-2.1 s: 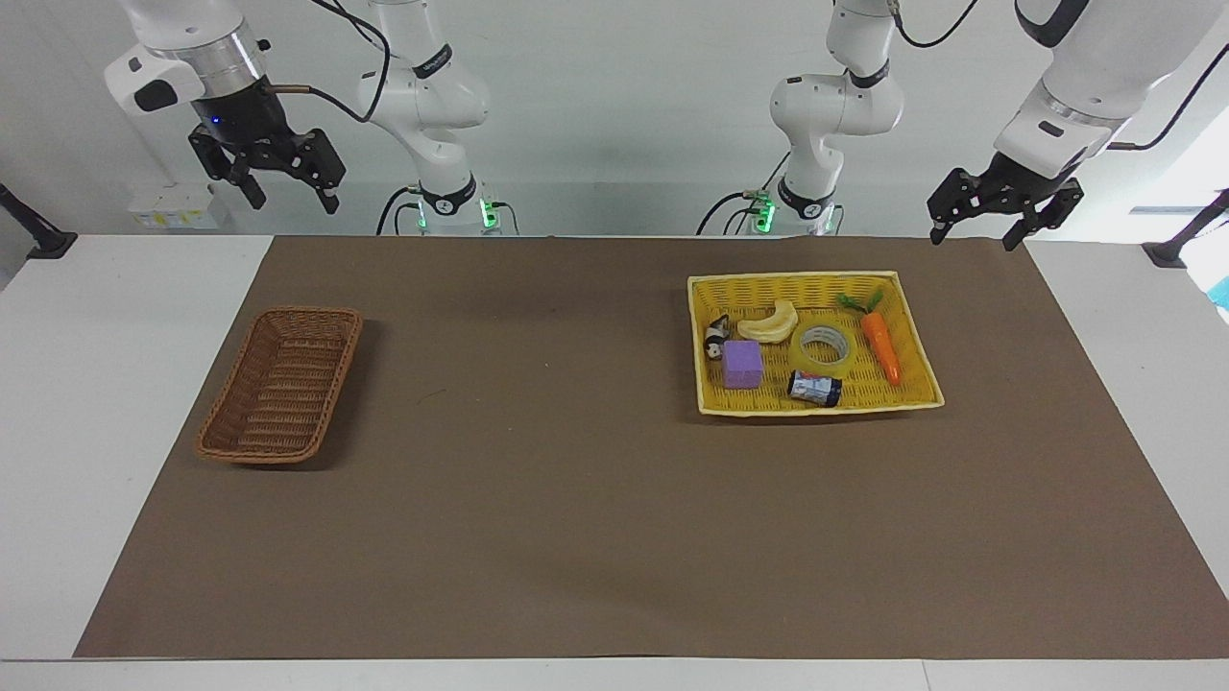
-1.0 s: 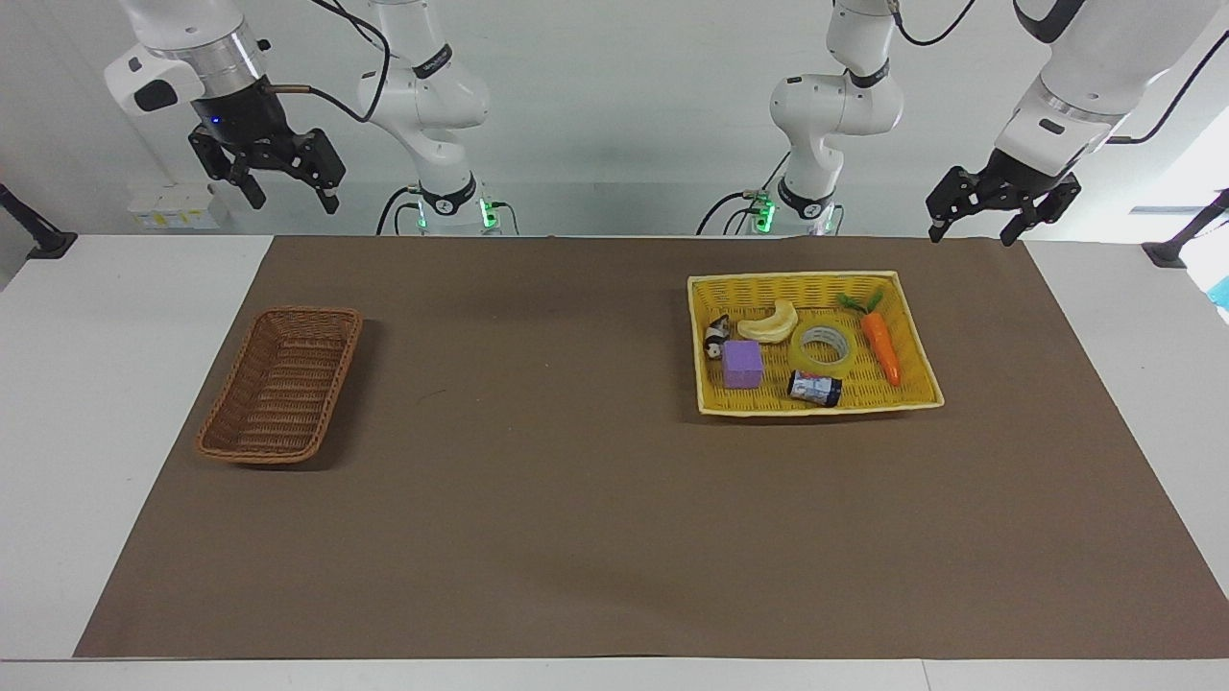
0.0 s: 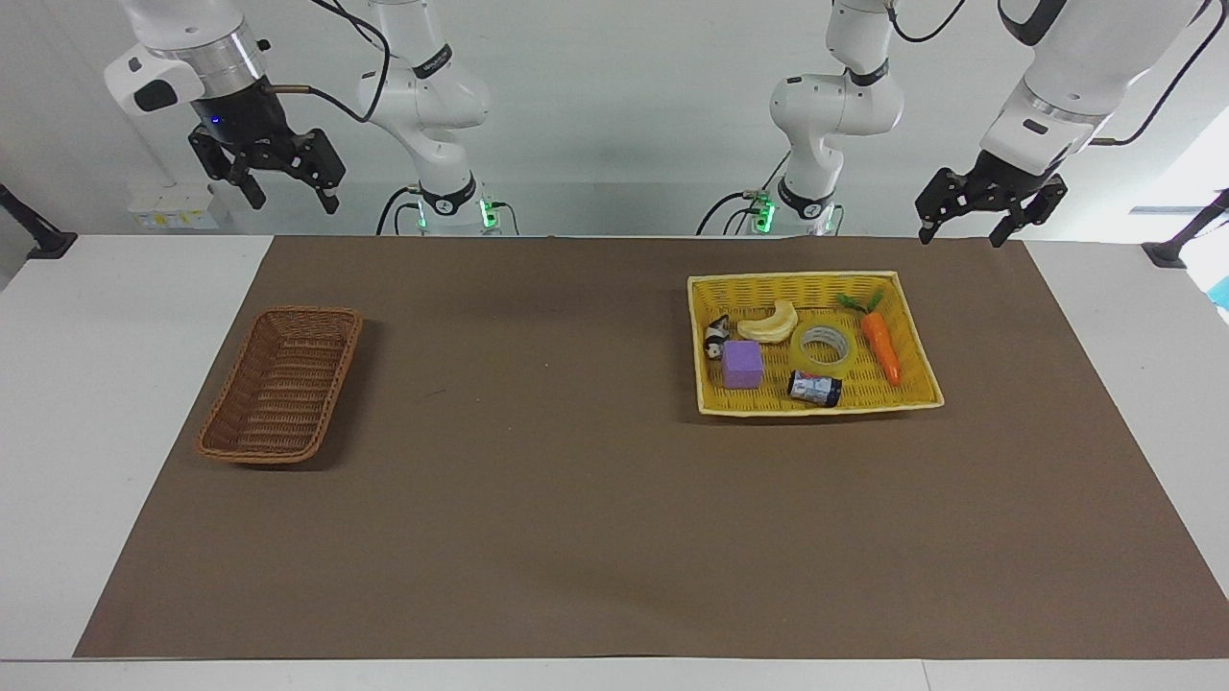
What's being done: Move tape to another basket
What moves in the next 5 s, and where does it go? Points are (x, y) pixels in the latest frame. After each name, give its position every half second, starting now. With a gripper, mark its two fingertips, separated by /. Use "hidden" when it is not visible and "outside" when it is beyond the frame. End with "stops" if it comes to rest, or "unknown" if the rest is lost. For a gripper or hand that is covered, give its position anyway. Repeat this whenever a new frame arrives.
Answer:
robot's left gripper: (924, 242)/(990, 244) (918, 242)/(983, 244) (916, 243)/(981, 246) (915, 243)/(980, 246) (916, 242)/(980, 245) (918, 240)/(982, 243) (897, 266)/(958, 268) (862, 312)/(918, 314) (834, 351)/(883, 353) (826, 359)/(863, 360) (846, 343)/(857, 343)
robot's right gripper: (262, 203)/(331, 208) (262, 203)/(331, 208) (262, 203)/(331, 208) (262, 203)/(331, 208) (264, 203)/(332, 208) (280, 207)/(349, 210) (286, 208)/(355, 211) (287, 209)/(355, 212) (287, 209)/(355, 212) (290, 210)/(358, 212) (305, 212)/(372, 210)

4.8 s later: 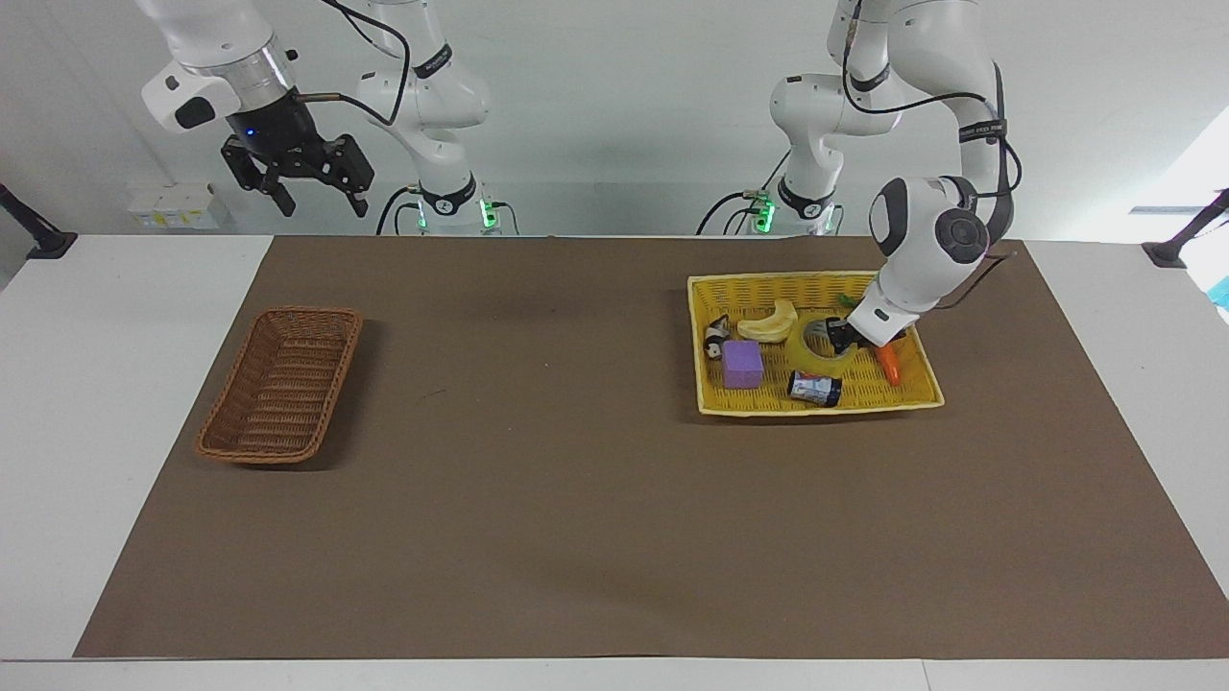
yellow tape roll: (820, 347) (831, 324) (707, 290) (617, 260) (583, 237) (578, 234) (580, 228) (593, 226) (610, 225) stops
robot's left gripper: (838, 352)/(850, 353) (842, 316)/(854, 316) (729, 294)/(741, 293) (636, 267)/(647, 267) (604, 243)/(616, 244) (598, 235)/(610, 237) (597, 231)/(634, 236) (640, 233)/(693, 241) (649, 234)/(702, 243) (649, 234)/(702, 243) (636, 225)/(690, 237)
robot's right gripper: (293, 210)/(361, 212) (358, 213)/(422, 201) (479, 225)/(537, 199) (537, 245)/(587, 217) (537, 248)/(584, 217) (542, 244)/(580, 218) (565, 236)/(567, 235) (605, 238)/(605, 238) stops

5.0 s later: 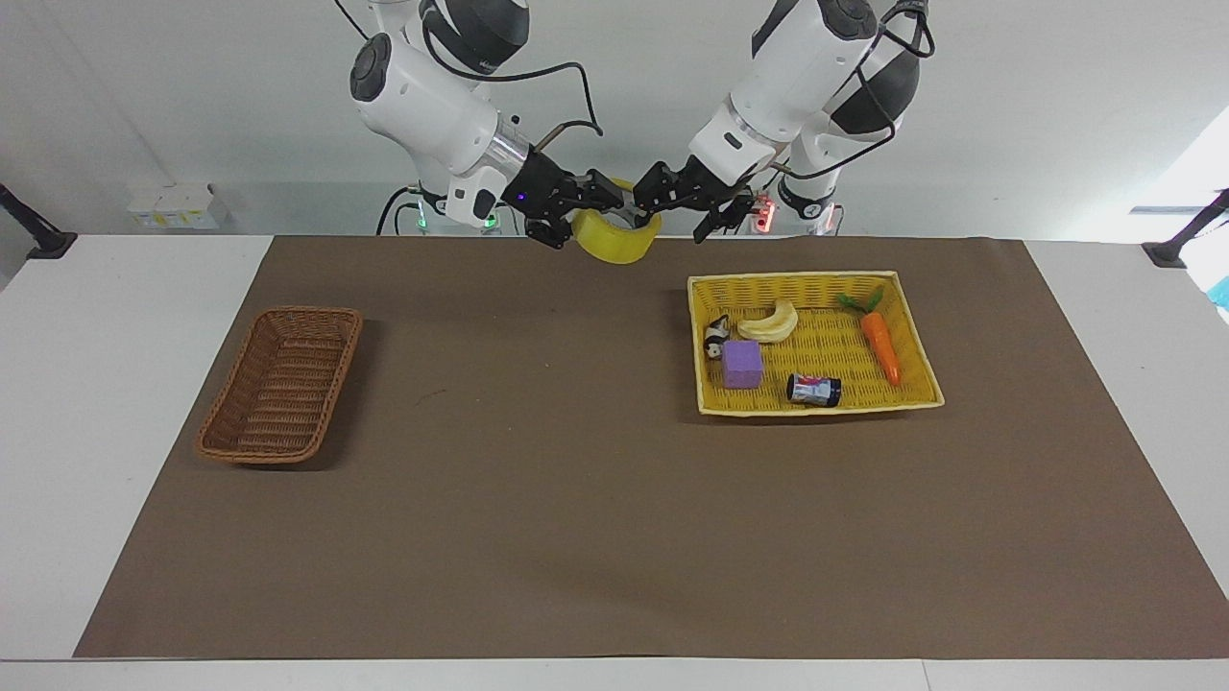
yellow tape roll: (616, 225) (586, 223) (575, 223) (458, 226) (344, 264) (280, 315) (274, 353) (287, 373) (292, 374) (291, 378) (284, 388)
robot's left gripper: (633, 224)/(687, 236) (626, 184)/(675, 203) (632, 199)/(683, 213) (791, 261)/(846, 266) (889, 246)/(952, 246) (904, 245)/(967, 245) (900, 244)/(964, 244) (917, 221)/(983, 222) (926, 222)/(995, 227) stops
robot's right gripper: (593, 237)/(593, 237) (567, 237)/(567, 237) (564, 237)/(564, 237) (452, 237)/(452, 237) (296, 271)/(296, 271) (267, 351)/(267, 351) (280, 378)/(280, 378) (286, 378)/(286, 378) (275, 383)/(294, 376) (241, 387)/(277, 373) (210, 375)/(261, 366)

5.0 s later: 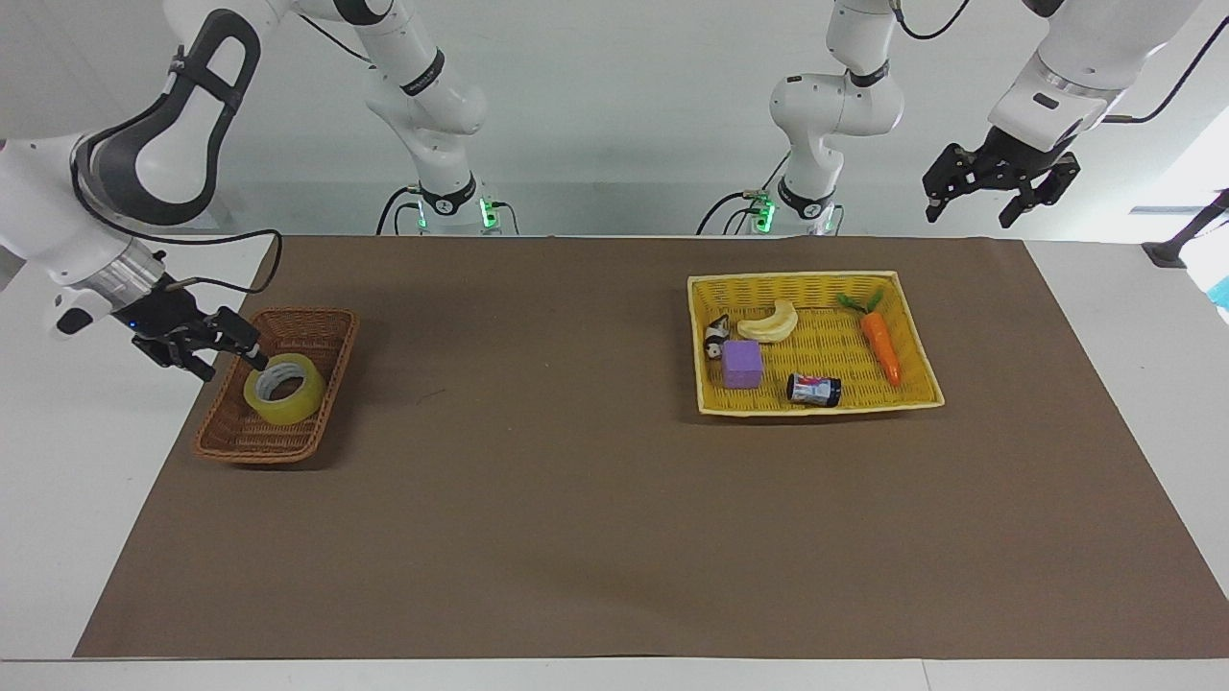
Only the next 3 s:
robot's right gripper: (213, 377)/(263, 367) (227, 341)/(287, 343) (261, 277)/(322, 288) (239, 216)/(303, 230) (261, 221)/(325, 234) (261, 218)/(326, 230) (270, 216)/(336, 225)

